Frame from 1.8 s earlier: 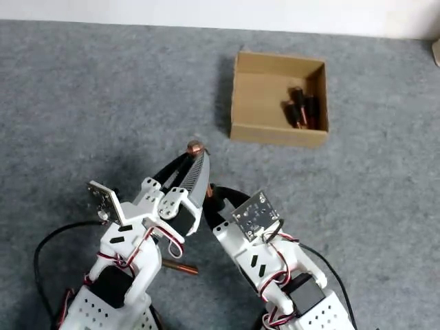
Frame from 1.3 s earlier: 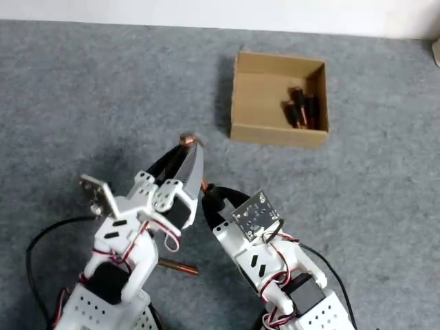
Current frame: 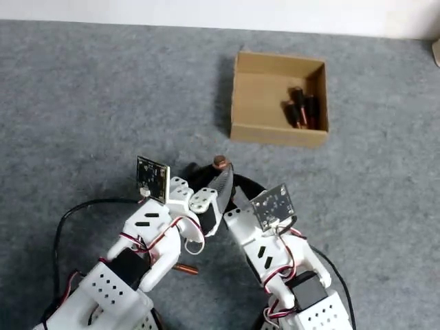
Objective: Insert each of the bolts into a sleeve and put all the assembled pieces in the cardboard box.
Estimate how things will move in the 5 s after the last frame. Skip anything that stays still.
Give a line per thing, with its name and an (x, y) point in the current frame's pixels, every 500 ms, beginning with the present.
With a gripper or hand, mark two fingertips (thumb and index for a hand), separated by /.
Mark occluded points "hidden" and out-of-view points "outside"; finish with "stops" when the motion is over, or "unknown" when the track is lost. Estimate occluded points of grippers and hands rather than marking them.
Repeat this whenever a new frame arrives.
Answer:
copper bolt: (225, 180) (230, 187) (234, 183) (252, 158) (270, 134) (275, 125) (277, 119) (279, 114) (279, 113) (279, 113) hidden
black sleeve: hidden (228, 187) (233, 185) (251, 160) (270, 134) (275, 124) (277, 118) (278, 112) (278, 111) (278, 111) hidden
left gripper: (217, 167)/(230, 165) (216, 174)/(244, 180) (217, 181)/(245, 193) (189, 167)/(207, 173) (161, 153)/(169, 153) (157, 151)/(163, 149) (158, 151)/(164, 149) (160, 151)/(166, 150) (150, 149)/(156, 148) (132, 147)/(137, 145) (112, 147)/(118, 144)
right gripper: (219, 184)/(232, 175) (221, 183)/(237, 174) (225, 180)/(241, 171) (242, 158)/(258, 151) (259, 136)/(276, 131) (266, 125)/(283, 121) (269, 116)/(286, 114) (273, 108)/(289, 107) (278, 87)/(300, 86) (258, 82)/(282, 78) (214, 121)/(231, 110)

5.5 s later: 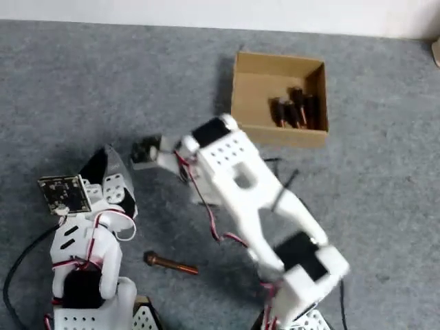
black sleeve: hidden hidden hidden (188, 175) hidden hidden hidden hidden hidden (314, 195) (318, 195)
left gripper: (104, 147)/(110, 145) (84, 148)/(90, 145) (63, 148)/(70, 146) (43, 149)/(49, 146) (44, 148)/(50, 145) (45, 147)/(51, 144) (57, 150)/(63, 147) (113, 166)/(119, 165) (113, 196)/(120, 196) (122, 220)/(129, 221) (126, 225)/(133, 226)
right gripper: (189, 179)/(199, 164) (187, 176)/(198, 168) (184, 174)/(197, 173) (182, 171)/(196, 177) (184, 156)/(198, 159) (186, 141)/(200, 142) (202, 126)/(217, 127) (275, 115)/(290, 117) (294, 131)/(312, 131) (301, 183)/(320, 184) (305, 194)/(325, 196)

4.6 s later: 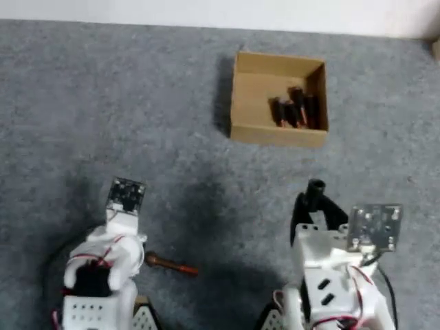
copper bolt: (170, 263) (170, 263) hidden (182, 189) (199, 180) (199, 180) (199, 180) hidden (193, 180) stops
left gripper: (125, 224)/(132, 225) (127, 225)/(133, 226) (127, 225)/(134, 227) (127, 225)/(134, 227) (128, 225)/(135, 227) (131, 211)/(140, 213) (137, 176)/(151, 178) (181, 177)/(200, 179) (188, 177)/(207, 178) (186, 175)/(203, 177) (184, 175)/(200, 176)
human hand: outside (143, 272)/(153, 256) (150, 252)/(161, 236) (169, 179)/(191, 170) outside outside outside outside outside outside outside

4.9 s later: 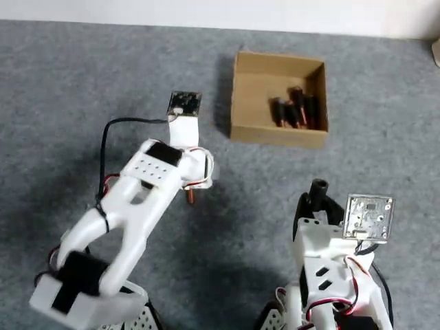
copper bolt: (190, 180) (189, 181) (188, 183) (197, 162) (205, 144) (200, 141) (210, 141) (219, 140) (216, 140) (219, 146) (220, 154)
black sleeve: (318, 194) (318, 194) (318, 194) (281, 177) (249, 161) (237, 157) hidden hidden (221, 172) stops
left gripper: (184, 175)/(201, 176) (184, 176)/(198, 177) (184, 177)/(195, 177) (192, 163)/(203, 164) (199, 145)/(211, 146) (197, 136)/(212, 135) (206, 135)/(220, 134) (214, 134)/(227, 134) (210, 134)/(224, 134) (213, 140)/(227, 139) (214, 146)/(228, 146)
right gripper: (305, 194)/(325, 197) (305, 194)/(325, 197) (305, 194)/(325, 197) (270, 178)/(288, 178) (240, 163)/(256, 160) (227, 160)/(244, 155) (216, 171)/(233, 164) (210, 178)/(226, 170) (212, 175)/(228, 166) (216, 172)/(230, 164) (217, 172)/(233, 164)

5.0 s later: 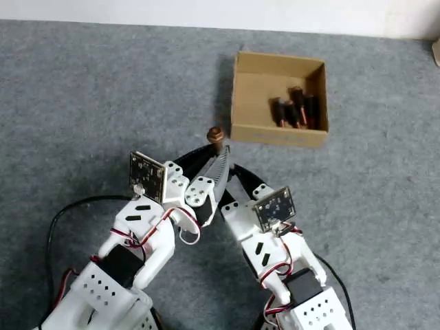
copper bolt: (220, 154) (226, 167) (227, 168) (231, 168) (249, 162) (269, 157) hidden hidden (272, 105) (258, 118) (249, 126)
black sleeve: (225, 172) (225, 172) (226, 172) (230, 170) (249, 163) (269, 157) hidden hidden hidden (243, 124) (243, 124)
left gripper: (214, 146)/(228, 146) (217, 157)/(264, 177) (201, 144)/(245, 157) (180, 133)/(209, 138) (158, 130)/(165, 127) (147, 134)/(154, 131) (147, 135)/(153, 133) (146, 136)/(152, 135) (146, 136)/(152, 135) (147, 136)/(168, 132) (141, 148)/(175, 145)
right gripper: (217, 172)/(233, 164) (217, 172)/(233, 163) (218, 172)/(233, 163) (222, 169)/(238, 162) (240, 162)/(257, 157) (261, 147)/(277, 144) (262, 125)/(278, 123) (264, 104)/(279, 102) (266, 99)/(289, 99) (277, 81)/(307, 81) (307, 68)/(353, 73)

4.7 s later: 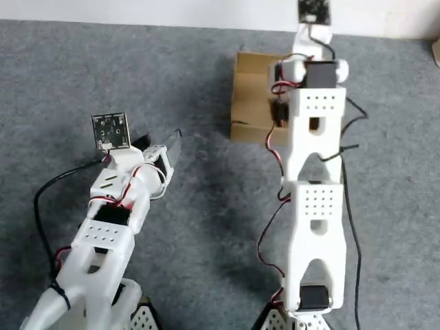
left gripper: (147, 135)/(179, 130) (137, 157)/(172, 155) (126, 178)/(165, 180) (128, 196)/(161, 199) (130, 214)/(156, 219) (134, 224)/(159, 230) (135, 225)/(160, 232) (135, 225)/(160, 232) (135, 225)/(160, 232) (126, 225)/(152, 229) (112, 223)/(141, 224)
right gripper: (284, 70)/(316, 70) (322, 66)/(378, 74) (360, 62)/(439, 78) (334, 115)/(395, 126) (308, 169)/(349, 174) (293, 199)/(325, 202) (288, 209)/(318, 212) (283, 214)/(314, 217) (280, 219)/(311, 221) (291, 224)/(321, 228) (310, 231)/(339, 238)

